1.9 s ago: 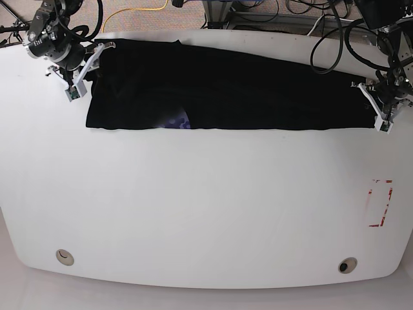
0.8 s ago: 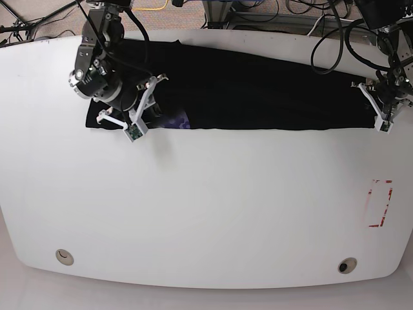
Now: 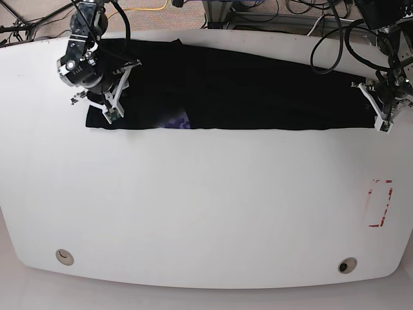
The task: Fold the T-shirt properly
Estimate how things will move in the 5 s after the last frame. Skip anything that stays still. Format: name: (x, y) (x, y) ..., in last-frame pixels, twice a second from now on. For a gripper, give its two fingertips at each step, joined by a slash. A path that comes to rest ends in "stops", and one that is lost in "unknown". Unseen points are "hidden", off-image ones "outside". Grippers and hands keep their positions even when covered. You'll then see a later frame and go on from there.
black T-shirt with sun print: (221, 90) (219, 87) (219, 87) (219, 87) (221, 103) stops
robot's left gripper: (366, 107)/(359, 105) (366, 107)/(359, 105) (366, 107)/(359, 105) (366, 107)/(359, 105) (366, 110)/(359, 108) (383, 112)/(363, 108) (385, 122)/(366, 120) (376, 111)/(359, 111) (361, 111)/(352, 110) (355, 106)/(353, 105) (354, 121)/(351, 119)
robot's right gripper: (125, 95)/(116, 100) (112, 73)/(102, 77) (127, 79)/(118, 82) (136, 77)/(128, 81) (125, 104)/(116, 107) stops

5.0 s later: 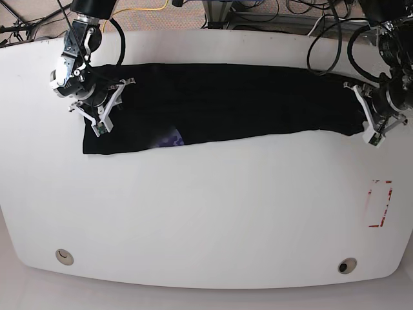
black T-shirt with sun print: (219, 103) (197, 107) (191, 107) (186, 107) stops
robot's left gripper: (354, 121)/(351, 119) (299, 129)/(297, 127) (260, 134)/(258, 131) (249, 136)/(246, 133) (244, 140)/(237, 133) (220, 144)/(202, 120) (284, 157)/(267, 145) (252, 130)/(248, 125) (209, 104)/(206, 98) (253, 149)/(249, 144) (282, 120)/(278, 117)
robot's right gripper: (124, 106)/(115, 109) (126, 105)/(117, 108) (129, 105)/(120, 108) (129, 105)/(120, 108) (130, 105)/(120, 108) (129, 105)/(120, 108) (128, 106)/(119, 109) (131, 113)/(121, 116) (130, 112)/(121, 115) (131, 109)/(121, 112) (134, 119)/(124, 122)

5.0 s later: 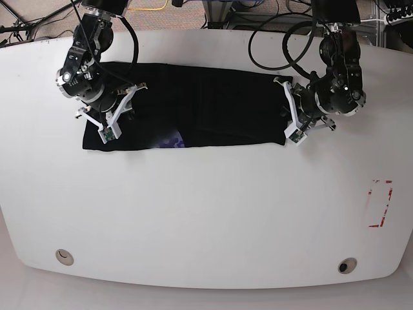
black T-shirt with sun print: (185, 107) (181, 107) (181, 107) (181, 107) (181, 107) (181, 107) (181, 106) (180, 107) (180, 108) (192, 110) (205, 112)
robot's left gripper: (282, 120)/(278, 117) (275, 114)/(272, 112) (278, 114)/(276, 112) (280, 115)/(277, 113) (280, 115)/(278, 113) (281, 115)/(278, 113) (281, 115)/(278, 113) (280, 115)/(277, 113) (273, 114)/(270, 112) (263, 111)/(261, 109) (263, 110)/(261, 108)
robot's right gripper: (134, 119)/(124, 122) (123, 125)/(98, 127) (94, 117)/(73, 113) (81, 119)/(61, 114) (87, 115)/(69, 109) (103, 118)/(85, 112) (109, 120)/(98, 117) (101, 117)/(99, 117) (114, 121)/(112, 121) (158, 127)/(156, 128) (202, 126)/(199, 128)

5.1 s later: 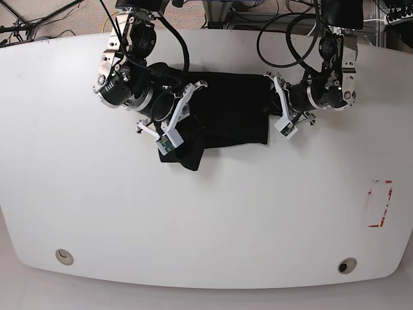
black T-shirt with sun print: (207, 112) (210, 113) (212, 113) (214, 113) (216, 113) (216, 113) (221, 110) stops
robot's left gripper: (263, 110)/(260, 108) (262, 110)/(259, 108) (261, 110)/(259, 108) (261, 110)/(259, 108) (261, 110)/(258, 108) (261, 110)/(258, 108) (261, 109)/(258, 107) (267, 112)/(257, 105) (300, 139)/(285, 128) (362, 163)/(345, 156) (363, 167)/(345, 159)
robot's right gripper: (203, 127)/(201, 129) (206, 128)/(204, 129) (219, 127)/(217, 128) (231, 124)/(228, 126) (247, 123)/(245, 125) (252, 123)/(238, 132) (255, 125)/(233, 139) (234, 117)/(212, 133) (220, 116)/(216, 119) (241, 103)/(238, 106) (243, 101)/(239, 104)

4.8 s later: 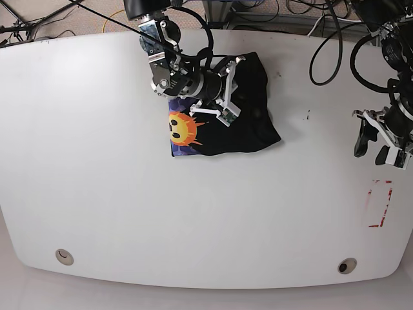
black T-shirt with sun print: (221, 108) (221, 109) (220, 110) (219, 110) (219, 109) (218, 114) (223, 125) (228, 129) (230, 129) (231, 127) (243, 125)
robot's left gripper: (375, 167)/(357, 160) (323, 159)/(306, 147) (247, 132)/(233, 117) (233, 107)/(220, 92) (234, 100)/(222, 85) (245, 119)/(233, 103) (253, 152)/(242, 136) (248, 178)/(236, 161) (244, 168)/(230, 151) (240, 156)/(221, 145) (241, 141)/(224, 132)
robot's right gripper: (245, 99)/(242, 102) (230, 131)/(226, 135) (188, 155)/(185, 158) (188, 164)/(185, 167) (186, 155)/(183, 158) (181, 133)/(178, 135) (188, 108)/(185, 110) (204, 111)/(200, 114) (170, 130)/(165, 132) (160, 122)/(156, 124) (156, 120)/(152, 122)

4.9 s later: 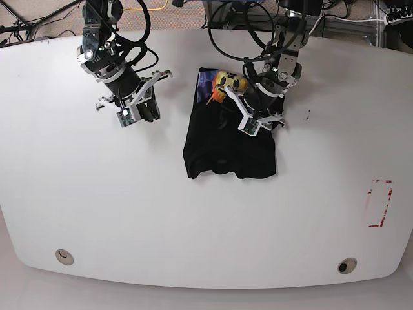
black T-shirt with sun print: (230, 126) (276, 123) (342, 117) (393, 111) (412, 108) (412, 112) stops
robot's left gripper: (240, 140)/(222, 131) (268, 136)/(252, 126) (358, 126)/(342, 119) (407, 125)/(393, 119) outside outside (370, 171)/(353, 161) (322, 129)/(303, 119) (303, 58)/(284, 49) (303, 11)/(285, 5) outside
robot's right gripper: (156, 121)/(151, 123) (156, 121)/(151, 123) (157, 122)/(153, 124) (166, 117)/(162, 119) (166, 116)/(161, 118) (165, 118)/(161, 120) (143, 135)/(138, 137) (126, 96)/(121, 97) (122, 48)/(118, 49) (135, 5)/(131, 6) outside

